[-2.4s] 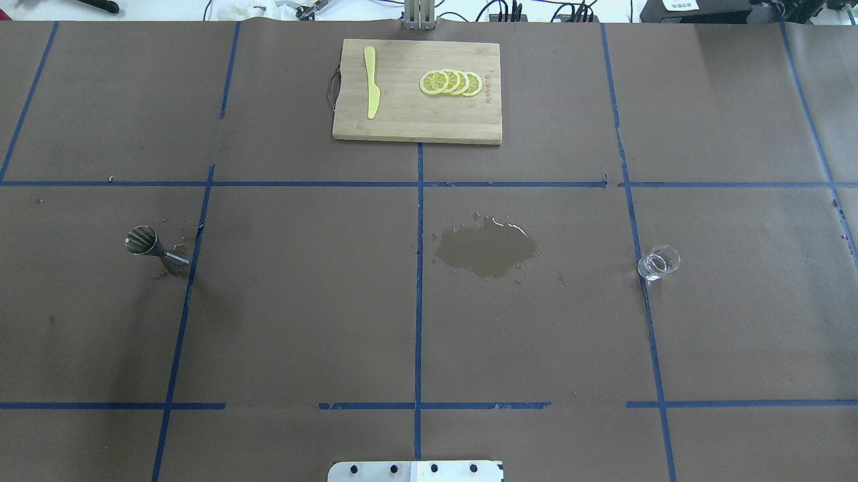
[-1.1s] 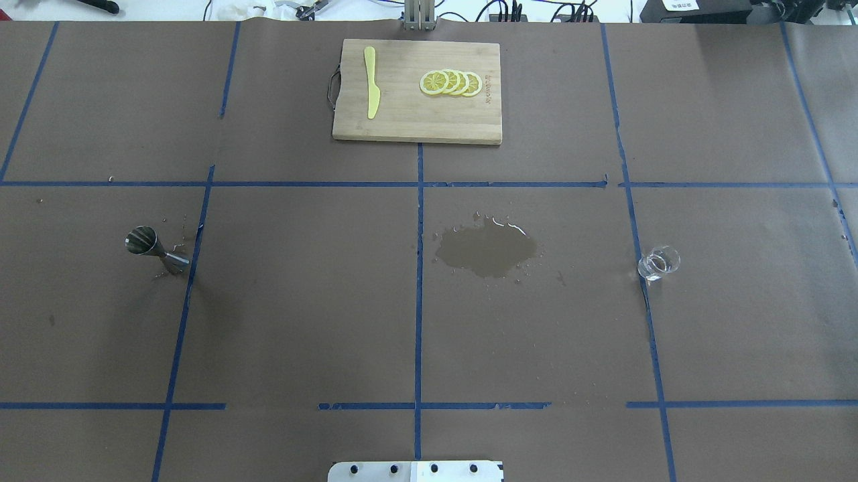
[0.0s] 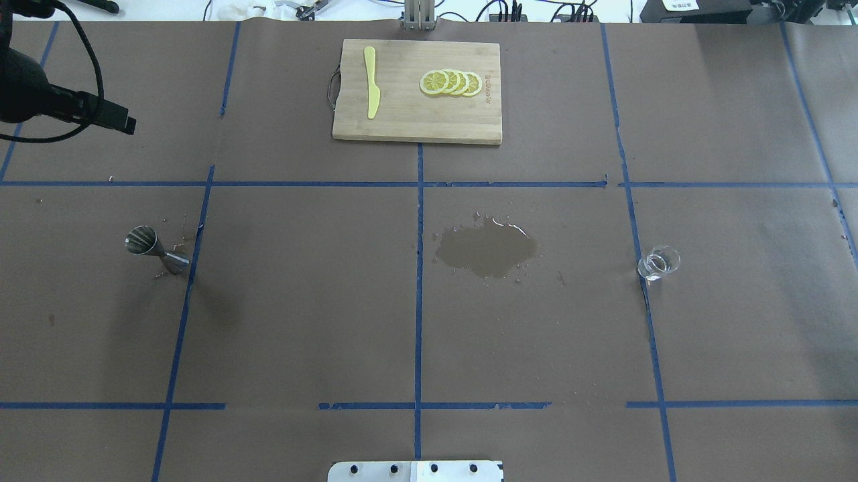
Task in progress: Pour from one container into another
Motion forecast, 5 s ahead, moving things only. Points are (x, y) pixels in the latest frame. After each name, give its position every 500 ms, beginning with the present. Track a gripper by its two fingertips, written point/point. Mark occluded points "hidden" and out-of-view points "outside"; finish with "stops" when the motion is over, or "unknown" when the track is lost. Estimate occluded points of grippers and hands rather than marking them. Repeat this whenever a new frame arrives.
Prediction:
robot's left gripper: (69, 117)/(127, 129) (83, 219)/(146, 222) (120, 307)/(183, 299) (95, 330)/(157, 313) (120, 310)/(174, 289) (141, 291)/(193, 273) (121, 268)/(173, 252) (130, 262)/(179, 247) (136, 254)/(179, 240) (139, 248)/(175, 237) (148, 244)/(174, 236)
robot's right gripper: outside outside (853, 189)/outside (838, 193)/outside (836, 190)/outside (835, 190)/outside (834, 188)/outside (821, 189)/outside (794, 204)/outside (774, 218)/(837, 227) (772, 222)/(835, 230)

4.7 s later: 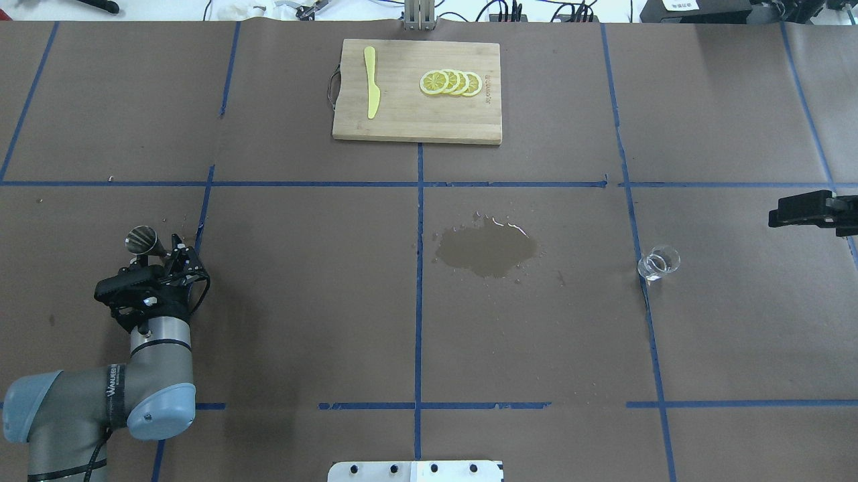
steel jigger: (158, 252) (158, 251) (153, 233) (178, 206) (221, 185) (265, 166) (294, 153) (304, 148) (306, 147) (310, 147) (323, 157)
robot's left gripper: (144, 247)/(176, 237) (149, 242)/(173, 235) (153, 228)/(165, 223) (174, 203)/(186, 199) (229, 181)/(241, 178) (272, 161)/(286, 162) (299, 149)/(313, 151) (307, 145)/(321, 148) (308, 144)/(322, 147) (312, 145)/(325, 148) (329, 154)/(342, 160)
robot's right gripper: (773, 220)/(835, 229) (770, 223)/(833, 232) (766, 224)/(829, 232) (761, 222)/(824, 228) (754, 219)/(819, 222) (734, 222)/(801, 222) (685, 244)/(750, 246) (655, 264)/(714, 271) (655, 275)/(714, 276) (657, 273)/(715, 272) (645, 274)/(702, 272)

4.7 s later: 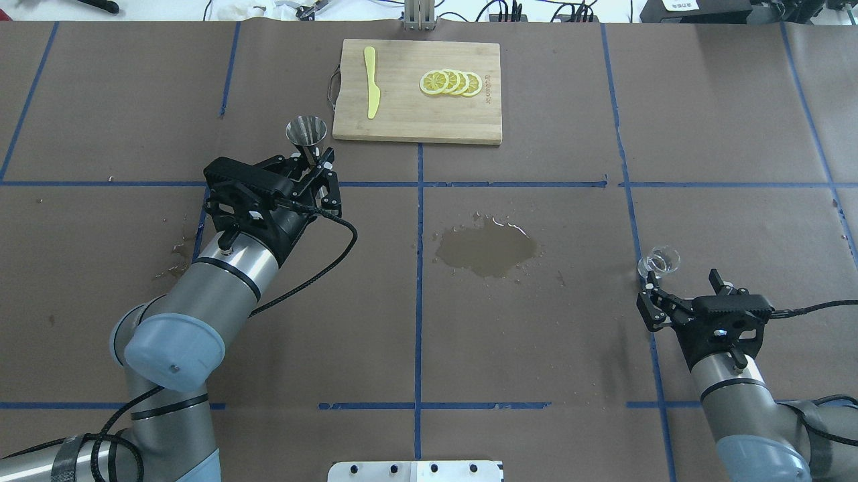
steel jigger: (312, 149) (329, 162) stops
robot's left gripper: (317, 146)/(330, 150) (338, 161)/(350, 166) (342, 163)/(354, 170) (341, 161)/(353, 168) stops
robot's right gripper: (651, 273)/(709, 272) (645, 274)/(701, 273) (624, 275)/(678, 274) (627, 275)/(678, 275) (632, 264)/(684, 266) (634, 259)/(686, 261) stops

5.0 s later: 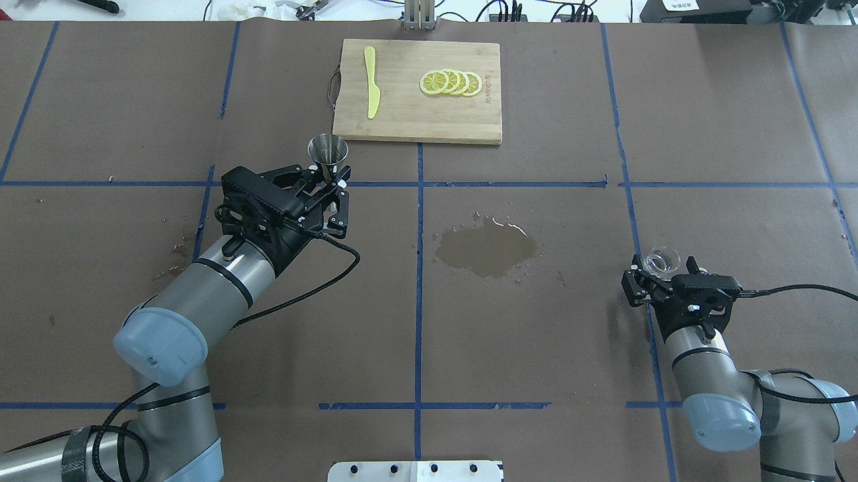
steel jigger: (332, 166) (332, 167) (332, 167) (332, 167) (332, 167) (332, 167) (338, 177) (344, 188) (358, 203) (378, 219) (397, 225)
small clear glass beaker: (658, 264) (658, 264) (658, 264) (656, 264) (656, 262) (652, 254) (614, 232) (572, 208) (542, 192) (521, 183) (508, 175)
robot's left gripper: (336, 160)/(348, 167) (336, 161)/(348, 168) (336, 161)/(348, 168) (335, 162)/(347, 169) (335, 162)/(348, 169) (336, 162)/(348, 169) (340, 166)/(352, 173) (347, 182)/(359, 189) (367, 197)/(379, 204) (385, 216)/(396, 222) (403, 221)/(414, 228)
robot's right gripper: (636, 256)/(686, 258) (636, 256)/(680, 258) (632, 255)/(676, 257) (633, 252)/(675, 254) (639, 250)/(666, 251) (634, 241)/(661, 241) (588, 220)/(617, 217) (546, 198)/(576, 190) (512, 183)/(543, 175) (494, 178)/(526, 167) (475, 172)/(506, 154)

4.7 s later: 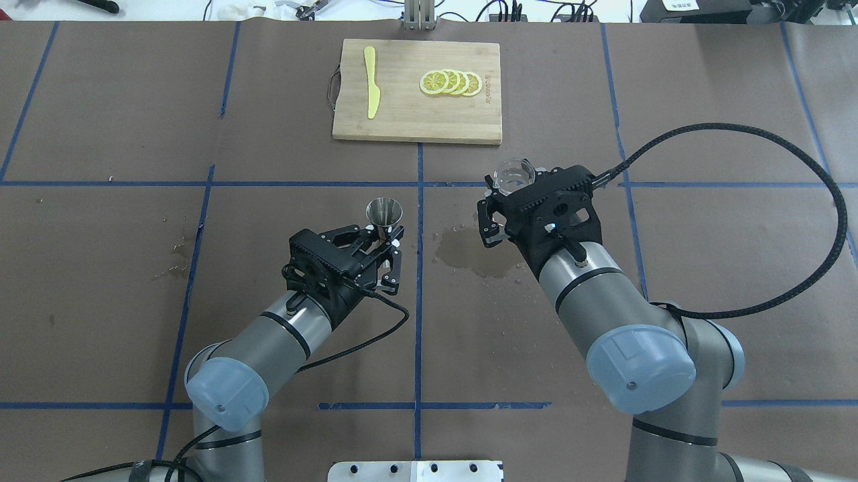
steel jigger: (386, 225) (404, 224) (422, 224) (437, 220) (442, 217) (447, 216) (451, 213) (454, 211) (457, 208) (459, 208) hidden
small clear glass beaker: (513, 179) (504, 173) (495, 166) (493, 166) (493, 166) (496, 165) (497, 163) (498, 160) (502, 155) (504, 150) (505, 146)
robot's left gripper: (392, 220)/(402, 227) (410, 221)/(421, 228) (426, 220)/(437, 227) (443, 216)/(454, 223) (448, 213)/(459, 220) (453, 212)/(464, 219) (458, 211)/(469, 217) (457, 205)/(468, 212) (462, 204)/(473, 210) (465, 203)/(476, 210) (470, 202)/(481, 209)
robot's right gripper: (488, 177)/(520, 163) (469, 171)/(500, 151) (471, 167)/(501, 145) (473, 171)/(503, 148) (475, 171)/(504, 148) (479, 170)/(507, 146) (482, 167)/(510, 143) (483, 167)/(510, 142) (488, 160)/(515, 134) (494, 155)/(520, 129) (492, 152)/(518, 125)

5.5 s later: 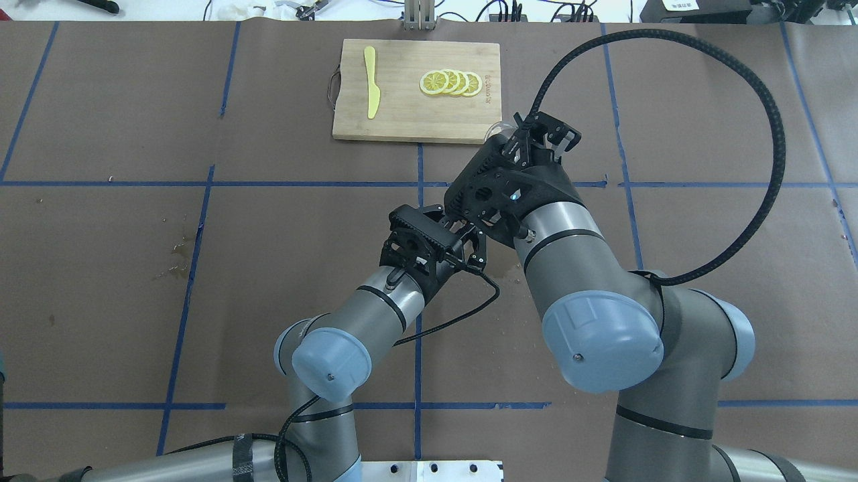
robot's right gripper: (494, 146)/(517, 117) (497, 144)/(519, 114) (501, 138)/(522, 108) (502, 137)/(523, 107) (503, 136)/(523, 106) (504, 136)/(523, 106) (502, 135)/(521, 105) (504, 131)/(523, 100) (506, 128)/(525, 97) stops

